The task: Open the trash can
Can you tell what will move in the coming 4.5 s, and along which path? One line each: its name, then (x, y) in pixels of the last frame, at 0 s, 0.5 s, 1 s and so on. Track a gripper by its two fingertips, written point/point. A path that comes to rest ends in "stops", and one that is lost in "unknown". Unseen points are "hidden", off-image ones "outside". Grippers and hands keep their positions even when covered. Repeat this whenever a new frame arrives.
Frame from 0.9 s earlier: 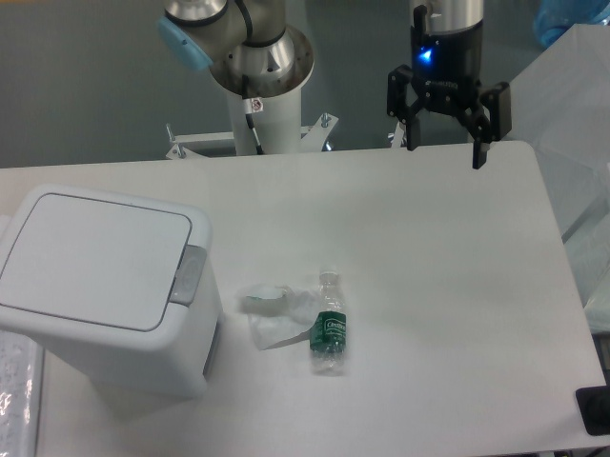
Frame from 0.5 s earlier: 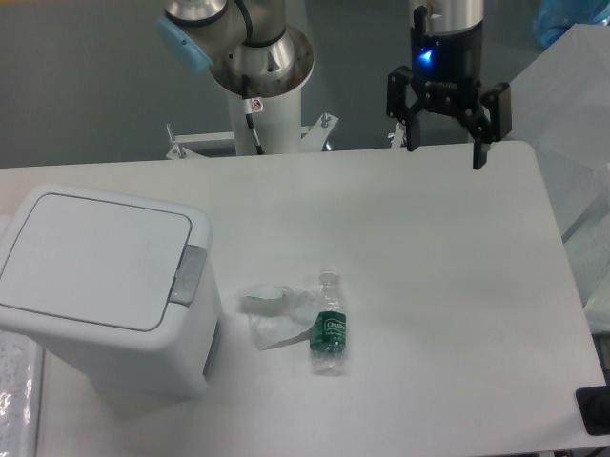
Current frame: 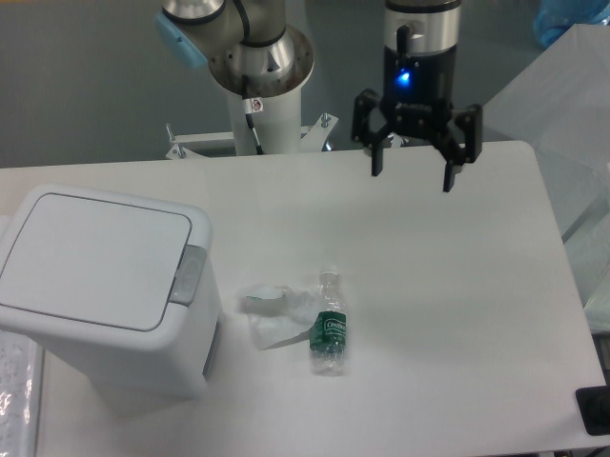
white trash can lid: (94, 261) (94, 261) (94, 261) (94, 261) (94, 261) (94, 261) (94, 261) (66, 243) (26, 219) (15, 217)
gripper: (429, 213)/(365, 197) (362, 256)/(288, 247) (294, 294)/(220, 287) (274, 310)/(201, 305) (260, 314)/(188, 308) (256, 314)/(185, 307) (255, 315)/(184, 308) (255, 316)/(185, 309) (255, 316)/(185, 309) (279, 314)/(201, 308)

